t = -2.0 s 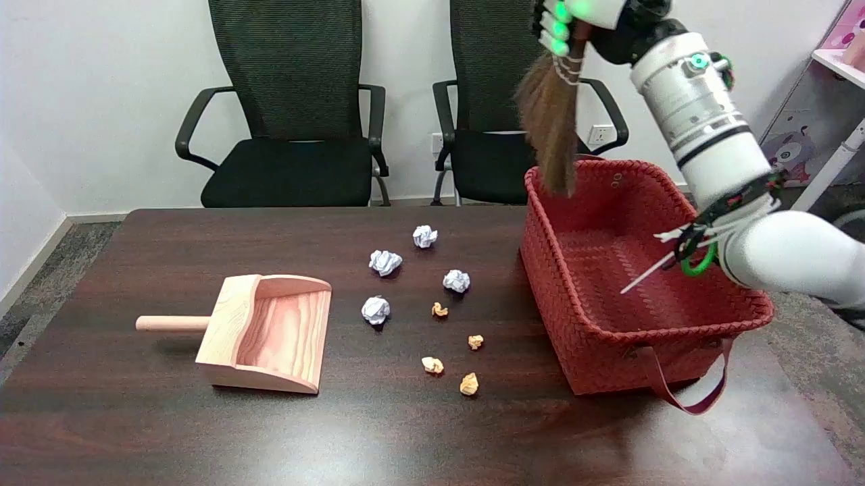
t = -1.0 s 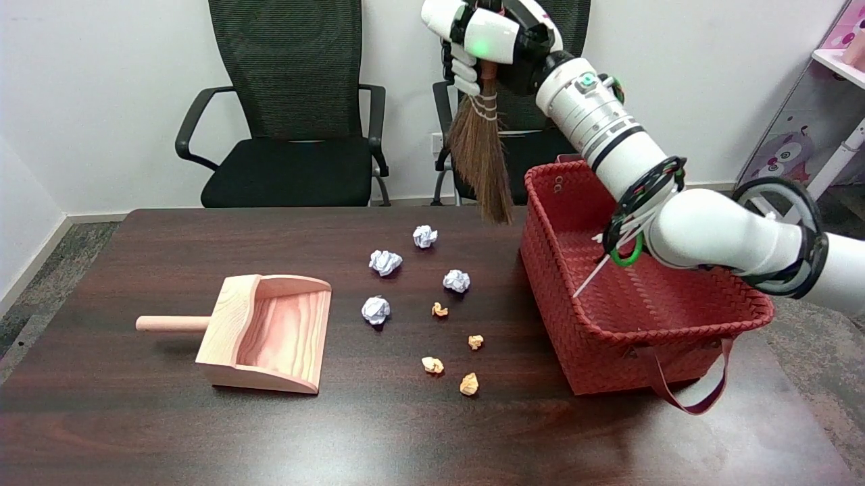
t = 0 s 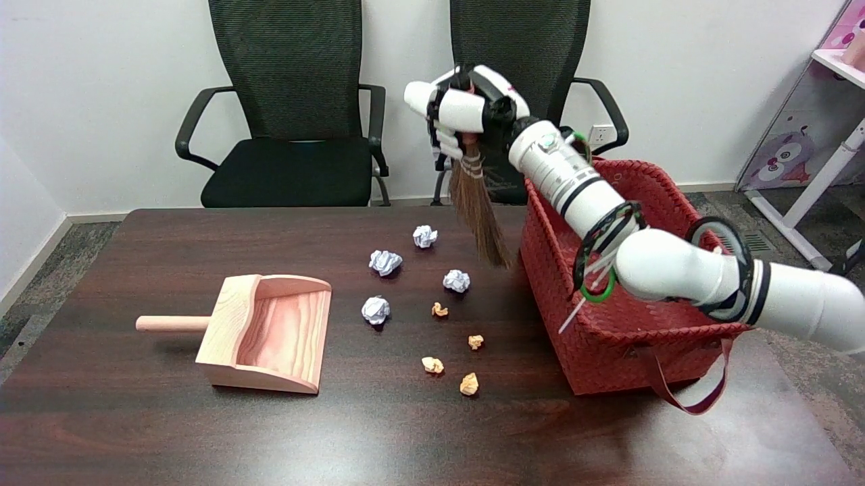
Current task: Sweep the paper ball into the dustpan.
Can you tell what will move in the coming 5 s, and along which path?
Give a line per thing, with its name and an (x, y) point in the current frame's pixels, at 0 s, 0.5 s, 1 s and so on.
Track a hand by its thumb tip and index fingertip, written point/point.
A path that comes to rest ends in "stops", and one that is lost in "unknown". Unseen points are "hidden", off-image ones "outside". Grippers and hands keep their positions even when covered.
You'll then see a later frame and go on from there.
straw hand broom: (476, 185) (481, 224) (482, 259) (457, 268) (431, 277) (399, 287) (359, 299) (319, 310) (279, 316) (255, 300) (290, 256)
white paper ball: (457, 281) (457, 281) (457, 281) hidden hidden hidden hidden hidden (265, 356) hidden (268, 356)
white paper ball: (376, 311) (376, 311) (376, 311) (376, 311) (376, 311) (360, 317) (322, 332) (283, 347) (249, 358) hidden (247, 356)
small orange crumpled scrap: (439, 311) (439, 311) (439, 311) hidden hidden hidden hidden hidden (329, 365) stops
small orange crumpled scrap: (476, 342) (476, 342) (476, 342) (455, 346) (435, 350) (416, 356) (398, 366) (380, 375) (369, 381) stops
white five-fingered robot hand: (409, 93)/(454, 134) (406, 144)/(447, 177) (401, 180)/(443, 211) (374, 188)/(416, 220) (347, 196)/(388, 230) (321, 200)/(362, 236) (297, 195)/(337, 234) (273, 191)/(312, 232) (247, 177)/(286, 218) (239, 140)/(280, 173) (266, 107)/(308, 146)

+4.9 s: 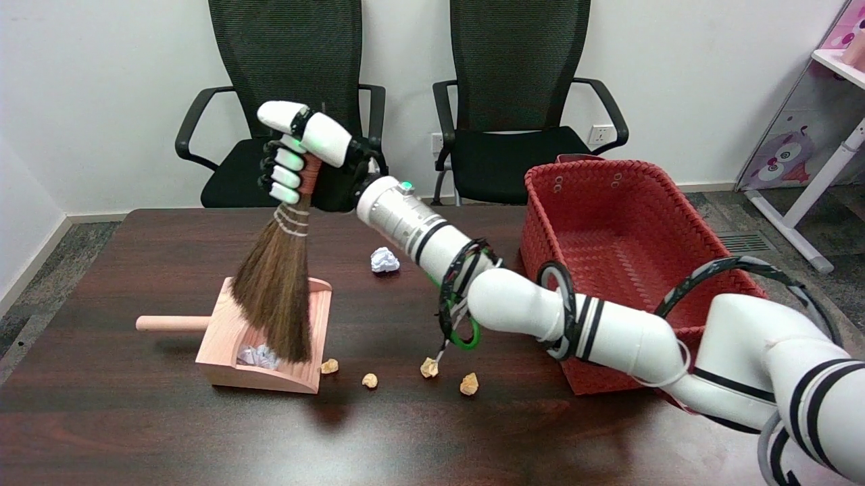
straw hand broom: (280, 265) (331, 224) (391, 171) (422, 173) (453, 175) (435, 216) (416, 238) (399, 266) (386, 280) (373, 294) (356, 283)
white paper ball: hidden (424, 236) (424, 236) (424, 236) (424, 236) (424, 236) (406, 247) (381, 270) (367, 288) (353, 307) (340, 323)
white paper ball: (384, 261) (384, 261) (384, 261) (384, 261) (384, 261) (384, 261) (384, 261) (364, 274) (351, 281) (339, 289) (337, 293)
white five-fingered robot hand: (262, 112)/(303, 147) (281, 88)/(330, 139) (299, 80)/(351, 113) (322, 107)/(367, 127) (346, 135)/(383, 140) (331, 175)/(372, 184) (309, 188)/(351, 198) (292, 208)/(337, 225) (283, 209)/(332, 230) (275, 210)/(327, 235) (274, 181)/(324, 213)

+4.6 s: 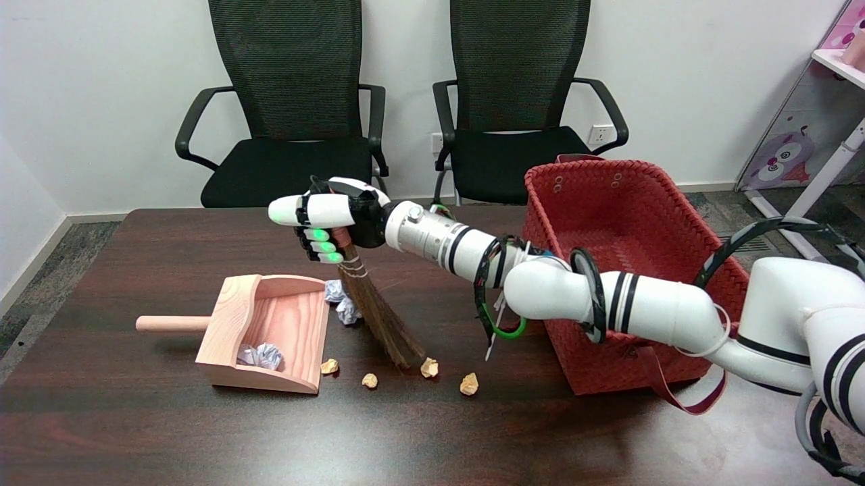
straw hand broom: (370, 297) (352, 279) (333, 261) (315, 243) (345, 226) (359, 227) (347, 256) (335, 284) (306, 295) (263, 283) (248, 257)
white paper ball: (350, 311) (338, 327) (326, 343) (314, 359) (314, 359) (314, 359) (314, 359) (314, 359) (314, 359) hidden (300, 348)
white paper ball: (337, 290) (337, 293) (337, 297) (337, 300) (335, 300) (332, 301) (328, 303) (325, 306) (318, 309) hidden (268, 335)
small orange crumpled scrap: (330, 366) (330, 366) (330, 366) (330, 366) (330, 366) (330, 366) (330, 366) (330, 366) (328, 372) (322, 389) (320, 396)
white five-fingered robot hand: (273, 211)/(326, 236) (274, 174)/(324, 207) (275, 137)/(321, 178) (276, 100)/(319, 149) (279, 115)/(324, 156) (271, 140)/(317, 174) (244, 180)/(293, 207) (217, 219)/(268, 240) (197, 215)/(249, 243) (186, 166)/(239, 208) (192, 116)/(244, 168)

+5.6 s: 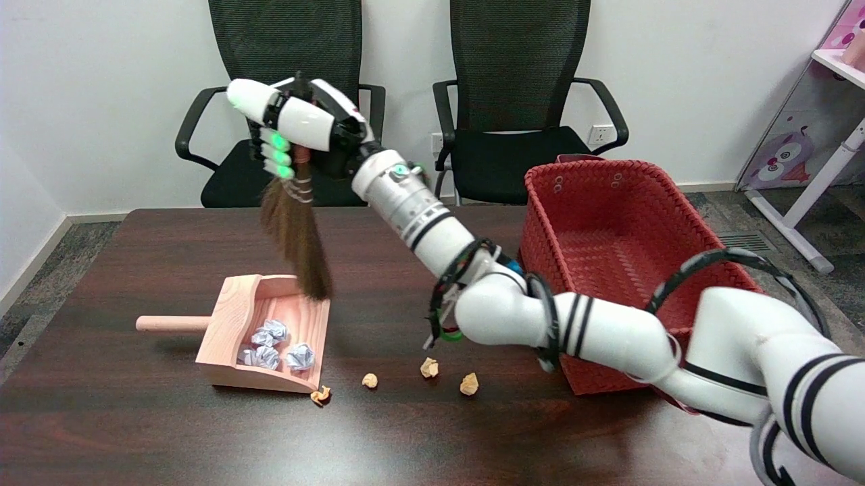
straw hand broom: (297, 212) (406, 182) (469, 197) (480, 266) (495, 312) (501, 349) (467, 345) (422, 332) (374, 320) (307, 305) (279, 266)
small orange crumpled scrap: (369, 381) (369, 381) (369, 381) (369, 381) (369, 381) (369, 381) (369, 381) (367, 381) (355, 382) (332, 381) (328, 381)
small orange crumpled scrap: (430, 367) (430, 367) (430, 367) (430, 367) (430, 367) (430, 367) (430, 367) (419, 367) (365, 368) hidden (303, 371)
small orange crumpled scrap: (469, 385) (469, 385) (469, 385) (469, 385) (469, 385) (469, 385) (469, 385) hidden hidden hidden (338, 351)
white five-fingered robot hand: (231, 90)/(285, 143) (319, 82)/(368, 131) (389, 81)/(424, 139) (404, 151)/(438, 203) (426, 203)/(454, 244) (435, 246)/(458, 278) (390, 254)/(417, 281) (341, 247)/(373, 278) (305, 214)/(334, 258) (288, 172)/(312, 225) (305, 121)/(327, 170)

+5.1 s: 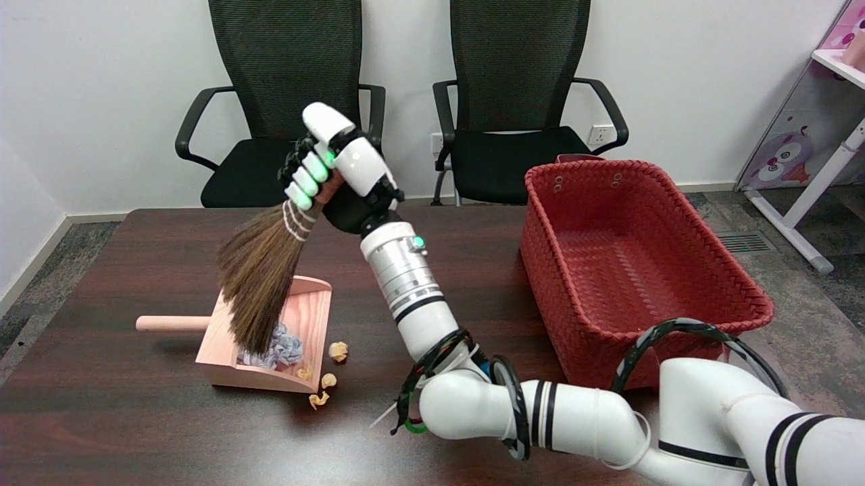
straw hand broom: (274, 258) (322, 262) (370, 266) (408, 287) (432, 292) (435, 289) (411, 298) (379, 308) (346, 319) (298, 326) (271, 308)
small orange crumpled scrap: (319, 400) (319, 400) (319, 400) (319, 400) (319, 400) (319, 400) (319, 400) (319, 400) (319, 400) (310, 403) (290, 408)
white five-fingered robot hand: (309, 111)/(331, 158) (348, 117)/(368, 173) (387, 123)/(405, 187) (380, 164)/(405, 222) (365, 184)/(397, 233) (350, 195)/(384, 236) (320, 217)/(353, 253) (283, 241)/(315, 273) (245, 266)/(277, 293) (197, 258)/(236, 289) (188, 216)/(228, 258)

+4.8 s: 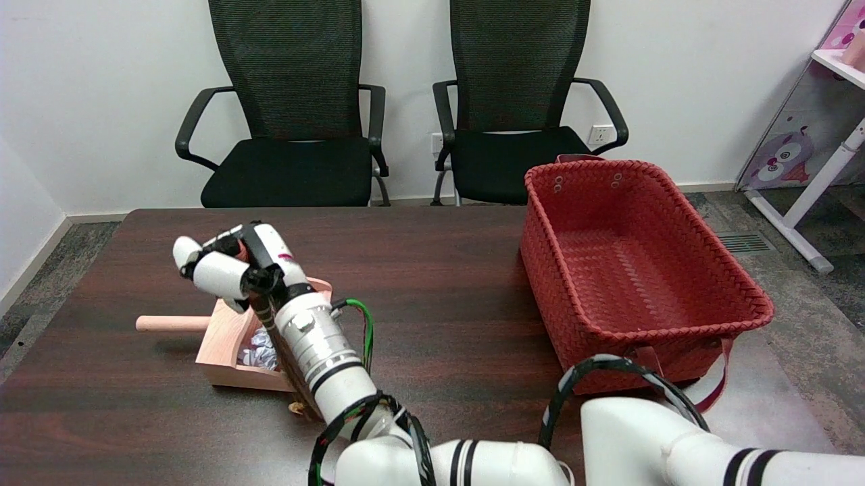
straw hand broom: (276, 324) (265, 285) (272, 244) (305, 232) (355, 239) (406, 246) (358, 310) (256, 390) (202, 427) (209, 426) (226, 418)
small orange crumpled scrap: (297, 408) (280, 408) stops
white five-fingered robot hand: (181, 244)/(223, 278) (197, 174)/(235, 228) (220, 130)/(262, 188) (258, 116)/(300, 176) (305, 122)/(345, 184) (353, 128)/(390, 191) (306, 176)/(349, 241) (216, 242)/(273, 311) (162, 279)/(224, 348) (169, 284)/(227, 348) (189, 283)/(241, 342)

